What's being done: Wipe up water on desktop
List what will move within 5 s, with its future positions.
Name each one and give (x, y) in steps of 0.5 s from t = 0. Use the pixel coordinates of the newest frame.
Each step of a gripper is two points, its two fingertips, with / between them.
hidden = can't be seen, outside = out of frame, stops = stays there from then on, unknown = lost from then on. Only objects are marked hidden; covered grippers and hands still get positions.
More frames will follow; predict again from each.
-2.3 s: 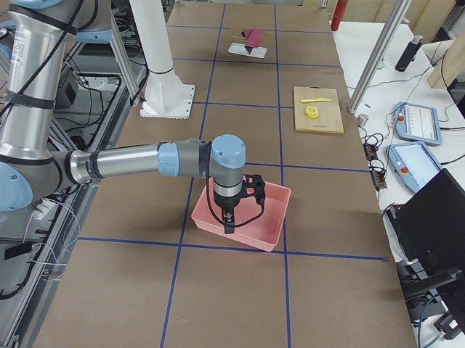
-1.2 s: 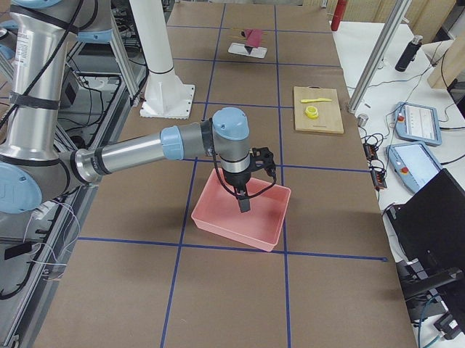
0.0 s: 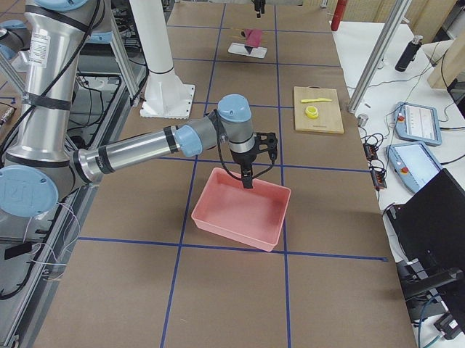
pink cloth: (252, 39) (252, 39) (256, 39) (262, 39) (269, 39) (268, 43) (262, 49) (256, 56) (254, 61) (256, 85) (259, 113)
left gripper: (248, 189)/(248, 186) (248, 188)/(248, 186) (251, 176)/(251, 173) (257, 153)/(257, 151) (264, 130)/(264, 128) (263, 112)/(264, 109) (259, 96)/(260, 93) (254, 80)/(256, 77) (252, 71)/(254, 68) (255, 88)/(257, 85) (259, 110)/(259, 108)
right gripper: (258, 18)/(262, 14) (255, 27)/(258, 25) (257, 31)/(259, 29) (264, 30)/(266, 29) (271, 29)/(273, 28) (269, 33)/(271, 32) (263, 39)/(265, 38) (256, 45)/(258, 45) (253, 49)/(256, 49) outside outside

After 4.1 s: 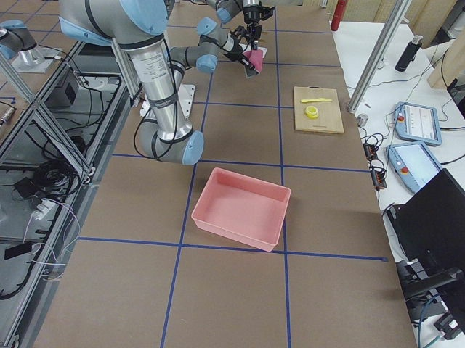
pink cloth: (254, 62) (256, 89) (259, 117) (261, 143) (259, 142) (256, 129) (251, 109) (245, 109) (238, 125) (235, 133) (241, 119)
left gripper: (252, 70)/(254, 67) (256, 92)/(257, 89) (259, 114)/(260, 111) (262, 134)/(262, 132) (257, 131)/(257, 129) (250, 122)/(251, 120) (243, 109)/(244, 108) (237, 110)/(238, 109) (233, 122)/(233, 120) (231, 126)/(231, 124) (236, 110)/(236, 107)

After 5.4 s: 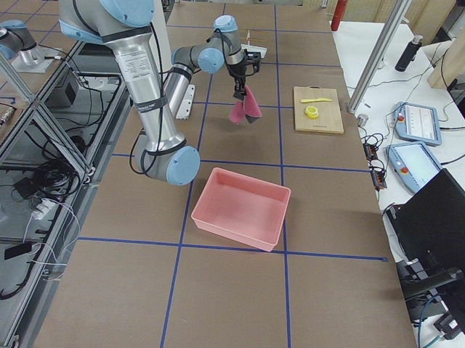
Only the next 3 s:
pink cloth: (246, 108) (231, 157) (221, 197) (220, 209) (220, 215) stops
left gripper: (240, 96)/(240, 94) (229, 142)/(229, 140) (221, 183)/(221, 180) (224, 209)/(225, 205) (232, 227)/(232, 222) (243, 235)/(243, 231) (249, 239)/(249, 236)

